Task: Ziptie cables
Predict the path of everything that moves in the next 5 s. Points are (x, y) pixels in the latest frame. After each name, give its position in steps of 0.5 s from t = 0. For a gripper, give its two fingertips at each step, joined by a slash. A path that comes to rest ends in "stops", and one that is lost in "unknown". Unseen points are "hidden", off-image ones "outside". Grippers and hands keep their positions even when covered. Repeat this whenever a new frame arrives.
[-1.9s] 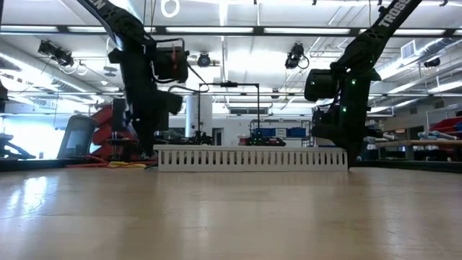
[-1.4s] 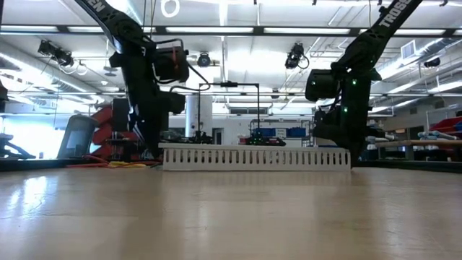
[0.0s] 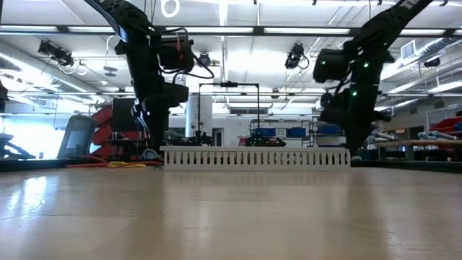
white slotted cable duct: (257, 160) (257, 160) (257, 160) (257, 160) (257, 160) (257, 160) (254, 160) (239, 160) (224, 160) stops
white duct cover strip: (253, 149) (253, 149) (253, 149) (253, 149) (253, 149) (253, 149) (250, 149) (234, 149) (219, 149) stops
robot's left gripper: (161, 145)/(161, 145) (168, 135)/(168, 135) (210, 122)/(210, 122) (229, 113)/(230, 112) (263, 125)/(267, 125) (298, 139)/(303, 142) (295, 149)/(300, 152) (275, 158)/(274, 157) (257, 156)/(253, 154) (258, 155)/(254, 154) (260, 154)/(256, 153)
robot's right gripper: (348, 153)/(348, 153) (368, 149)/(368, 149) (360, 147)/(360, 147) (356, 144)/(356, 144) (354, 143)/(356, 144) (354, 143)/(359, 146) (354, 142)/(358, 145) (345, 134)/(348, 137) (330, 142)/(329, 144) (313, 159)/(313, 158) (315, 161)/(315, 162)

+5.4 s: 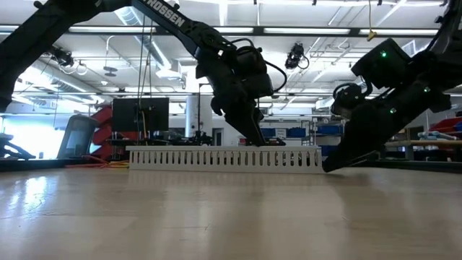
robot's left gripper: (260, 154)/(256, 153) (260, 154)/(256, 153) (260, 154)/(256, 153) (265, 152)/(262, 151) (264, 153)/(261, 151) (270, 145)/(267, 144) (272, 137)/(270, 136) (285, 137)/(284, 137) (271, 138)/(270, 138) (293, 129)/(293, 129) (288, 146)/(288, 147)
robot's right gripper: (323, 164)/(322, 168) (331, 162)/(331, 163) (323, 157)/(323, 157) (319, 168)/(320, 167) (315, 162)/(316, 162) stops

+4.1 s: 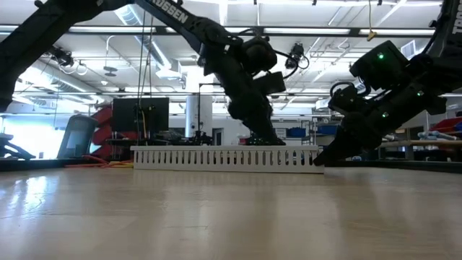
robot's left gripper: (276, 144)/(275, 144) (284, 126)/(283, 126) (290, 143)/(290, 143) (276, 145)/(275, 146) (272, 132)/(272, 132) (289, 134)/(289, 134) (288, 143)/(288, 143) (266, 141)/(266, 141) (286, 134)/(286, 132) (305, 143)/(305, 142) (302, 81)/(300, 76)

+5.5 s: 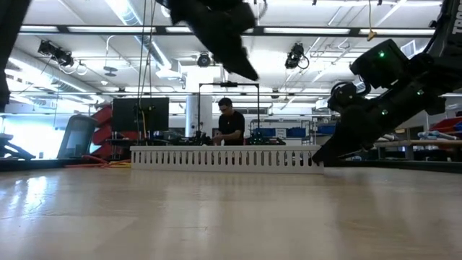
robot's left gripper: (259, 79)/(258, 77) (207, 81)/(207, 80) (191, 100)/(191, 100) (166, 82)/(166, 82) (148, 82)/(148, 82) (130, 76)/(130, 76) (125, 73)/(125, 73) (125, 76)/(125, 75) (127, 79)/(127, 78) (128, 71)/(128, 71) (128, 69)/(128, 69)
robot's right gripper: (312, 158)/(314, 161) (320, 134)/(320, 138) (348, 80)/(347, 84) (356, 82)/(356, 83) (363, 74)/(363, 74) (370, 72)/(370, 72) (366, 66)/(366, 66) (364, 71)/(364, 71) (362, 77)/(362, 77) stops

